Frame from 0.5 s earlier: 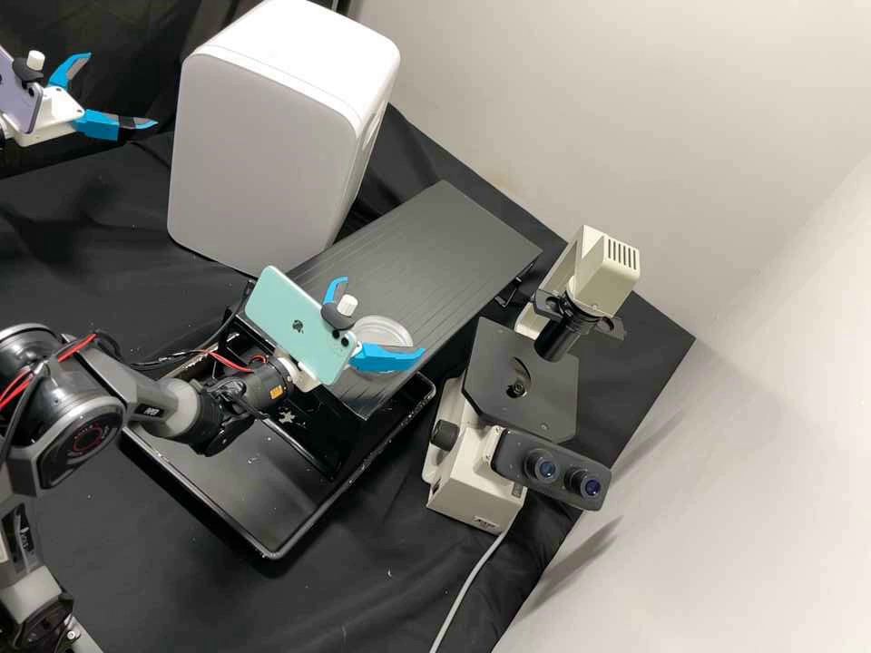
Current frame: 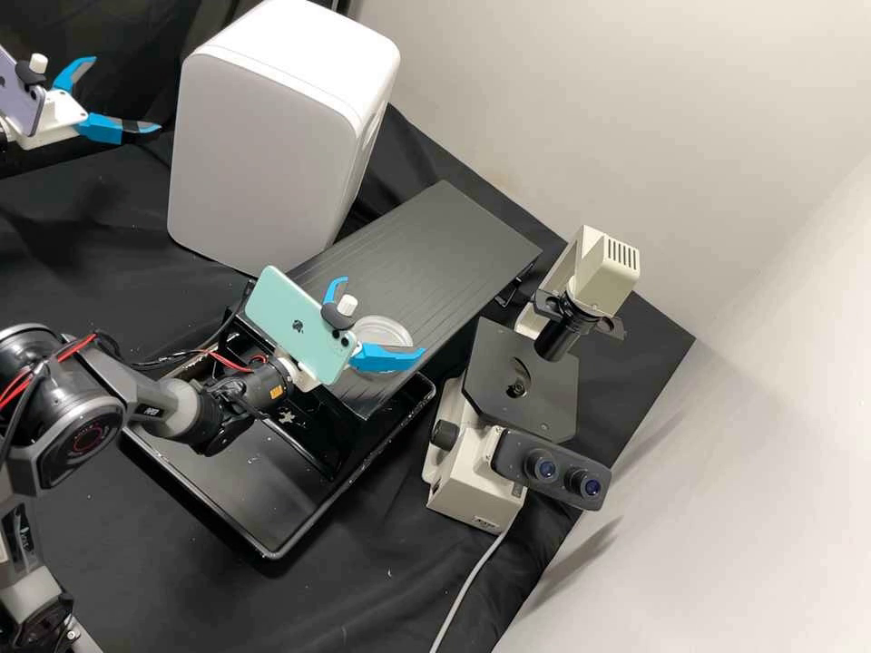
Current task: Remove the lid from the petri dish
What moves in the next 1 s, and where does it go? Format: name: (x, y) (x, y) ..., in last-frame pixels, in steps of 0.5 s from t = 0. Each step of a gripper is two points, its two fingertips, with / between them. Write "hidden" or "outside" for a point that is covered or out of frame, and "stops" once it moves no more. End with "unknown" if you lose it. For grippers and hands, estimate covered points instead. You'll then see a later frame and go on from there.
robot's left gripper: (152, 131)/(90, 68) (165, 197)/(129, 135) (143, 264)/(133, 197)

